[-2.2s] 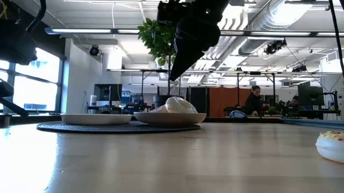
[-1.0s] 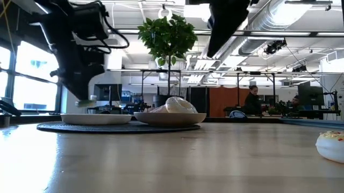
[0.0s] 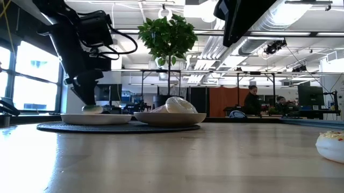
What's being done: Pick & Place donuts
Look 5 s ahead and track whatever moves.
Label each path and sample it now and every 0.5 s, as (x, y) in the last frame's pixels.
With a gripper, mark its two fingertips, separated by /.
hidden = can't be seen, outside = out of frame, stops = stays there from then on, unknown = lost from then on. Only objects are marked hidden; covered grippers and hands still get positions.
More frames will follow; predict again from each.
white donut with sprinkles: (335, 146) (335, 146) (335, 146) (333, 147) (298, 141) (161, 104) (116, 70) (98, 100) stops
robot's left gripper: (94, 109)/(94, 109) (90, 111)/(93, 113) (109, 90)/(112, 90) (110, 89)/(112, 90) (108, 89)/(110, 88) (95, 63)/(97, 61) (92, 50)/(95, 47) (93, 51)/(96, 49) (92, 54)/(95, 51) (90, 90)/(94, 88) (84, 96)/(89, 96)
robot's right gripper: (233, 43)/(228, 46) (257, 61)/(249, 64) outside/(329, 109) outside/(333, 136) (310, 143)/(307, 143) (136, 95)/(136, 95) (117, 70)/(118, 71) (100, 100)/(101, 101) (101, 100)/(106, 101) (99, 100)/(104, 101) (95, 96)/(100, 98)

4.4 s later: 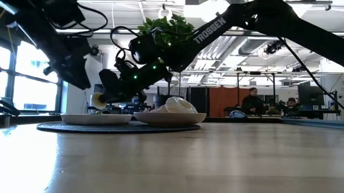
robot's left gripper: (86, 88)/(91, 87) (86, 96)/(91, 95) (92, 93)/(98, 92) (86, 97)/(91, 96) (90, 96)/(95, 94) (85, 96)/(91, 95) (87, 91)/(93, 90) (87, 92)/(93, 90) (87, 92)/(93, 90) (90, 90)/(95, 88) (90, 91)/(95, 88)
robot's right gripper: (99, 100)/(104, 101) (95, 95)/(100, 97) (96, 98)/(101, 100) (97, 100)/(102, 102) (97, 97)/(101, 101) (98, 97)/(102, 100) (140, 59)/(141, 62) (294, 67)/(286, 72) outside outside outside

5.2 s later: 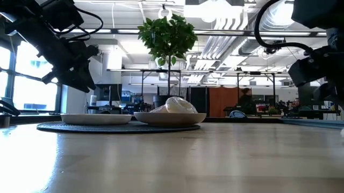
pink-iced donut: (343, 134) (281, 112) (185, 69) (115, 80) (92, 88) (107, 114) stops
robot's left gripper: (90, 91)/(95, 88) (90, 91)/(95, 89) (97, 85)/(102, 82) (107, 69)/(111, 65) (83, 88)/(89, 87) (83, 88)/(89, 87) (89, 54)/(92, 50) (85, 44)/(86, 38) (96, 45)/(95, 40) (95, 57)/(94, 53) (95, 57)/(94, 53)
robot's right gripper: outside (329, 130)/(328, 130) (182, 55)/(182, 55) (118, 88)/(119, 89) (98, 86)/(98, 87) (104, 88)/(110, 93) (149, 17)/(151, 23) (214, 8)/(213, 16) (258, 22)/(254, 29) (268, 36)/(262, 41) (265, 41)/(262, 47)

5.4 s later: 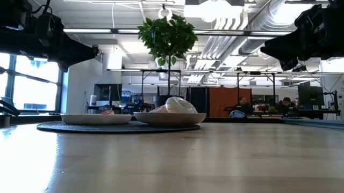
robot's right gripper: (264, 45)/(260, 50) (263, 64)/(261, 68) stops

